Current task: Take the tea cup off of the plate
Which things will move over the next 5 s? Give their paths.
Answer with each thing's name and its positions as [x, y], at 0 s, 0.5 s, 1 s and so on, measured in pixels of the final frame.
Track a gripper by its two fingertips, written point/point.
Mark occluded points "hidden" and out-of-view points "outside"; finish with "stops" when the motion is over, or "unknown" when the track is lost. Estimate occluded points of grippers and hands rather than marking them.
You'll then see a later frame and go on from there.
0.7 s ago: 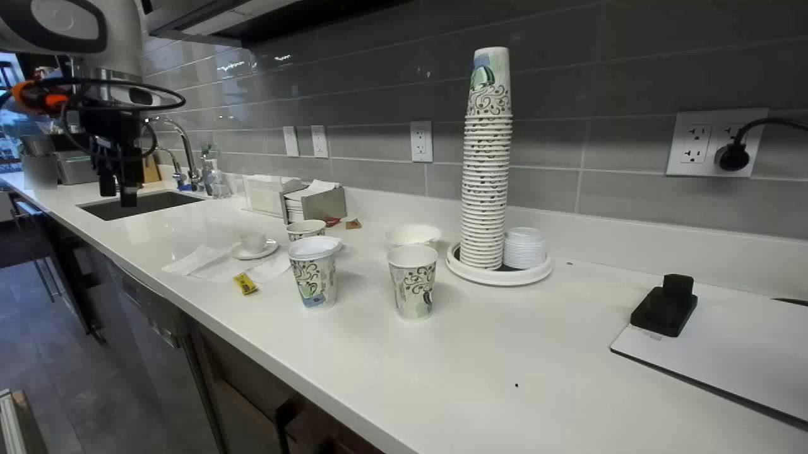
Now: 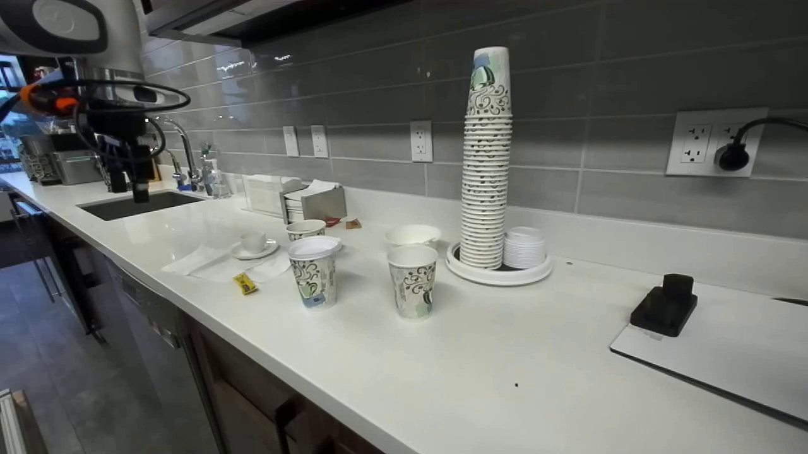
small white tea cup: [254, 242] [254, 242] [254, 242] [254, 242] [254, 242] [254, 242] [253, 242] [252, 241] [242, 240] [219, 239] [200, 238]
gripper: [143, 201]/[123, 192] [195, 198]/[168, 194] [239, 204]/[209, 207] [254, 209]/[225, 214] [262, 210]/[233, 214] [274, 223]/[247, 227] [272, 235]/[255, 237] [264, 237]/[259, 237] [257, 226]/[254, 226] [224, 217]/[220, 217] [208, 233]/[204, 234]

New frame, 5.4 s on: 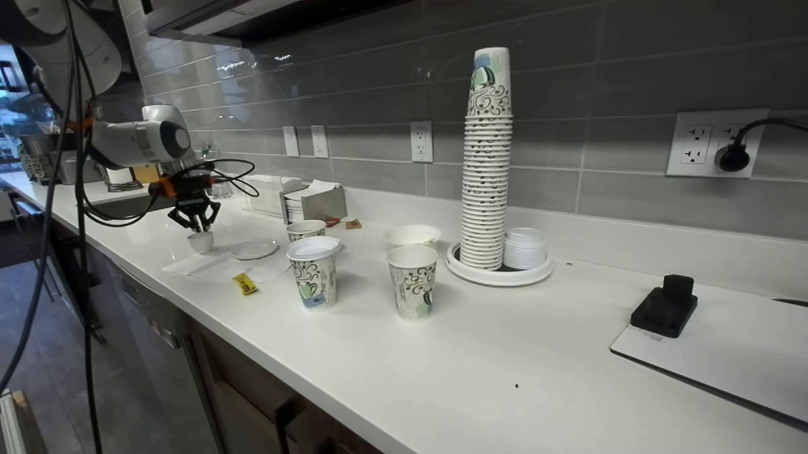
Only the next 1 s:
gripper: [208, 237]/[204, 238] [215, 233]/[201, 236] [230, 202]/[200, 206]

